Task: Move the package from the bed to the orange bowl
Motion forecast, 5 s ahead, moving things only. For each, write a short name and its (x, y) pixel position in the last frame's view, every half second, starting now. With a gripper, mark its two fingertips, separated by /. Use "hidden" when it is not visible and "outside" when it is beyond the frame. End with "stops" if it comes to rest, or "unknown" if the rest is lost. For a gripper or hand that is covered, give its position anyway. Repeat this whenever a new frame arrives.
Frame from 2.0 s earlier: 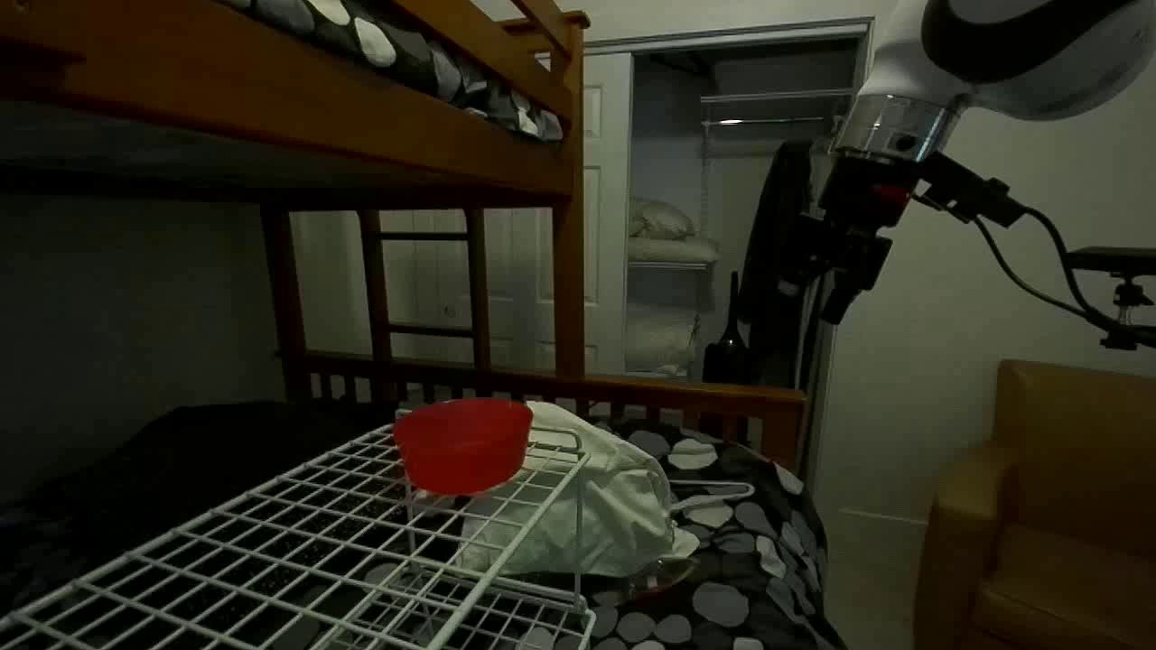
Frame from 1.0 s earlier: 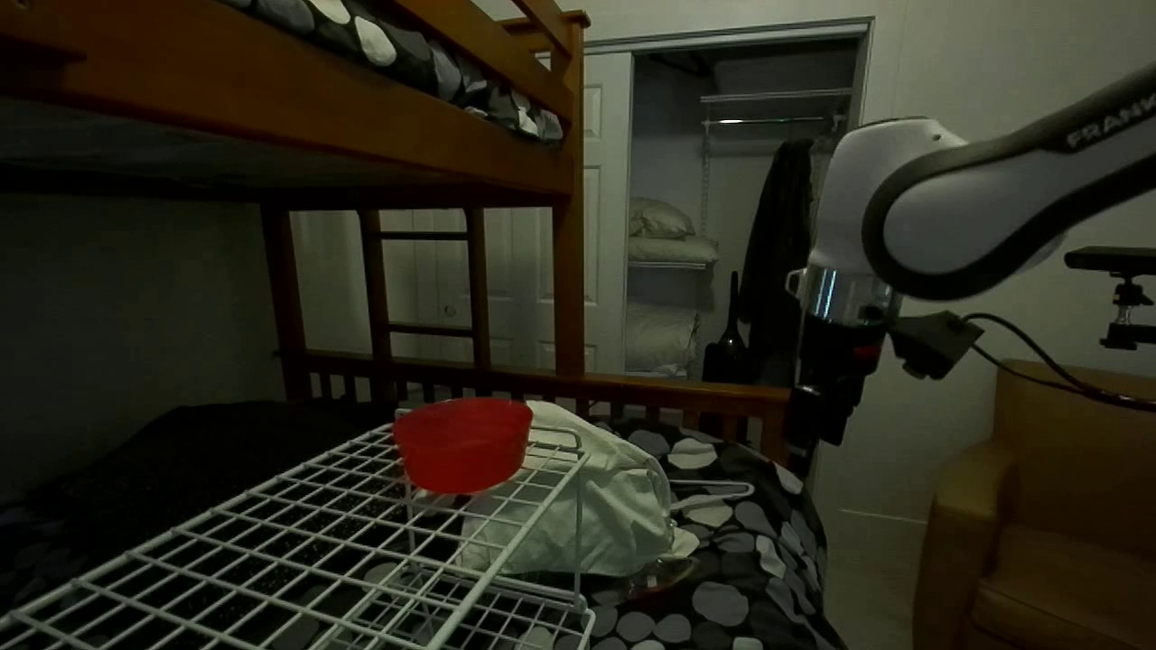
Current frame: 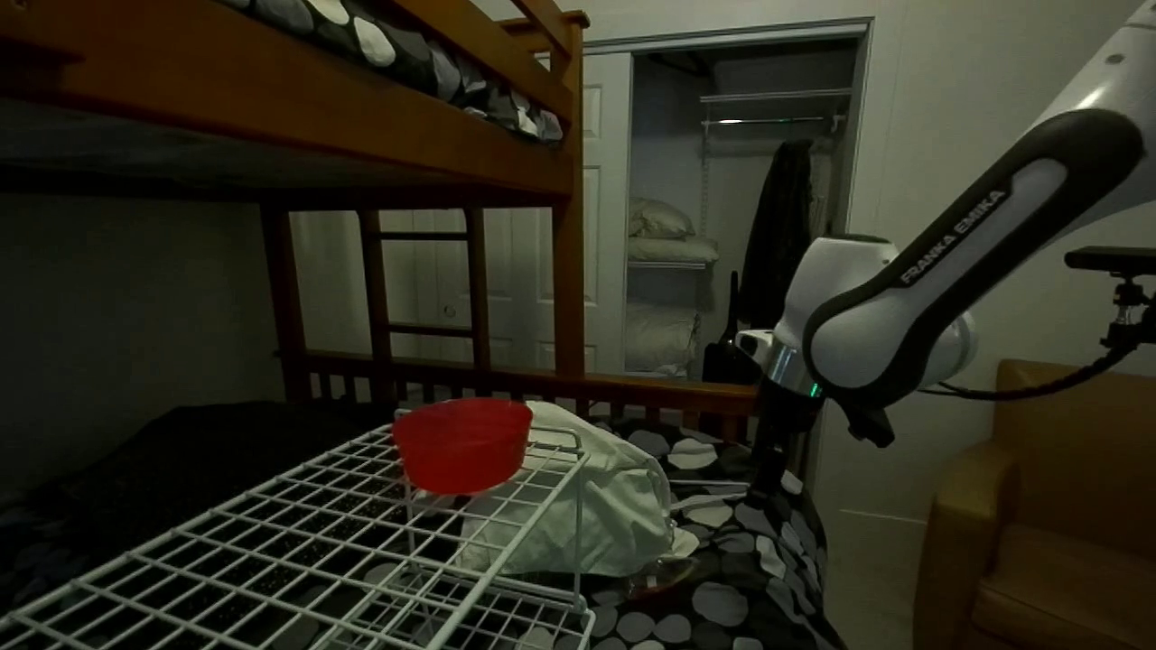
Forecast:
clear plastic package with colorful contents: (661, 576) (661, 576) (661, 576) (661, 576) (661, 576) (661, 576) (661, 576) (659, 570) (673, 572) (689, 507) (669, 459)
gripper: (754, 466)/(751, 505) (767, 541)/(775, 585) (788, 544)/(804, 591) (748, 513)/(757, 560) (740, 546)/(743, 585) (716, 546)/(714, 575) (693, 555)/(692, 575) (693, 568)/(692, 570) (692, 578)/(693, 581) (740, 502)/(740, 505) (691, 441)/(692, 443)

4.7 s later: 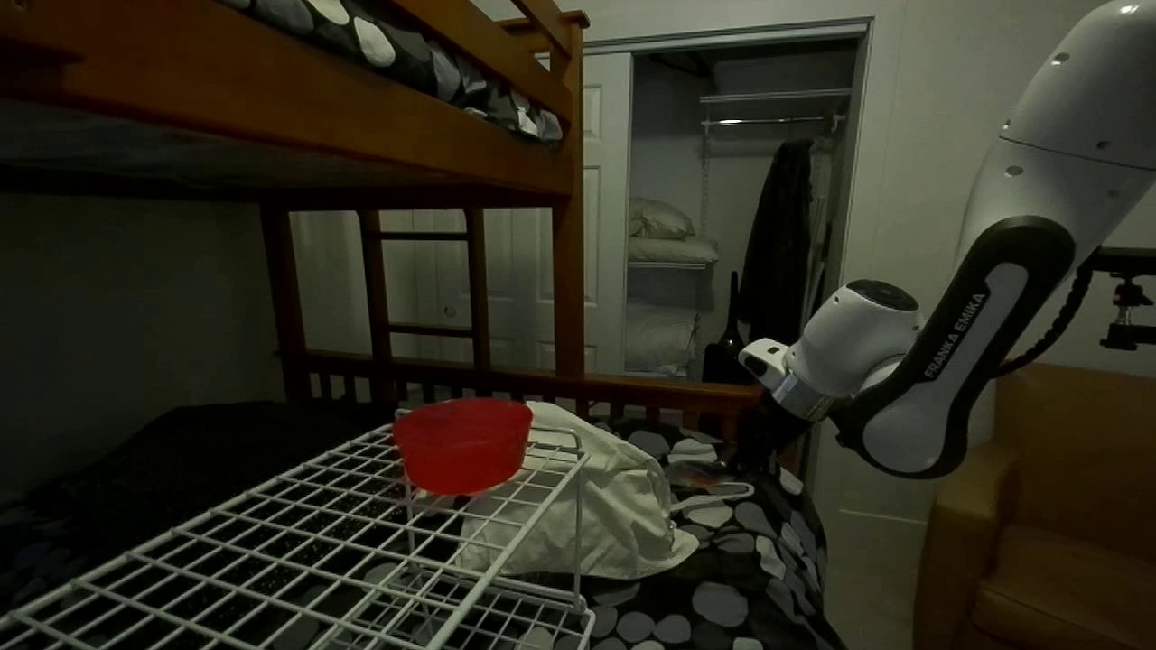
clear plastic package with colorful contents: (694, 477) (656, 450) (618, 424) (584, 395) (588, 330) (590, 274) (553, 348) (573, 249) (538, 262) (500, 285) (461, 327)
gripper: (730, 471)/(730, 474) (691, 441)/(691, 443) (620, 466)/(621, 468) (608, 396)/(608, 399) (613, 301)/(614, 304) (607, 281)/(608, 283) (580, 342)/(581, 345) (611, 253)/(612, 256) (587, 280)/(587, 283) (551, 310)/(552, 313) (508, 356)/(509, 358)

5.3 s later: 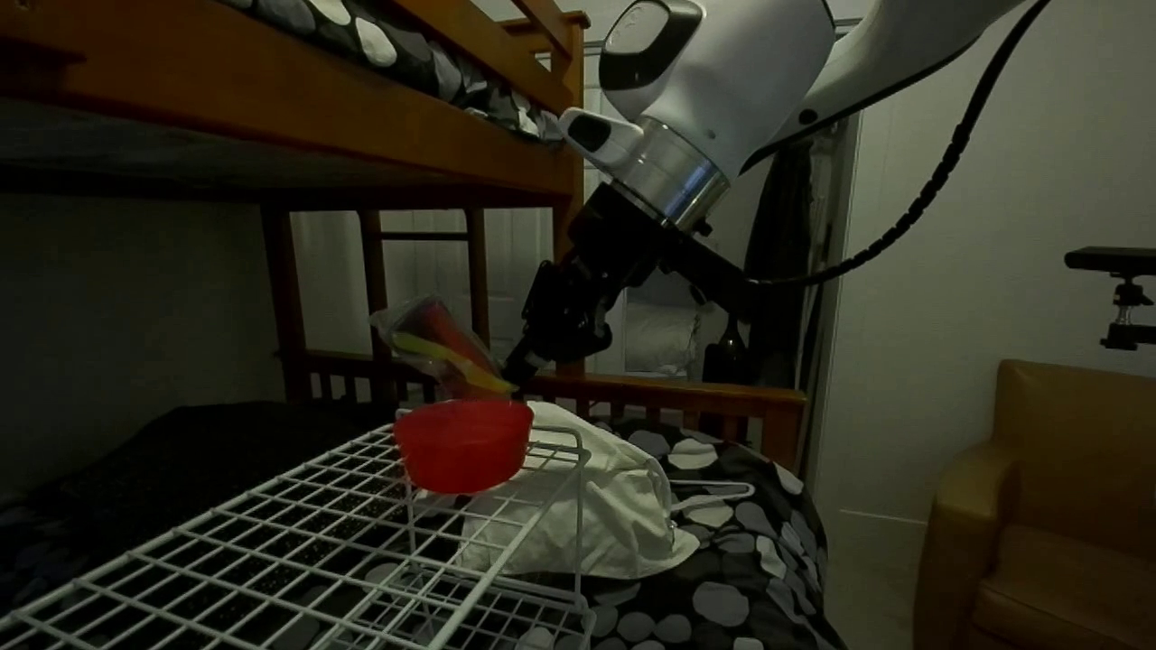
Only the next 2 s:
clear plastic package with colorful contents: (441, 350) (434, 381) (417, 398) (403, 417) (405, 417)
gripper: (509, 376)/(510, 379) (506, 406)/(507, 409) (487, 414)/(487, 416) (466, 403)/(473, 430) (505, 275)/(515, 323)

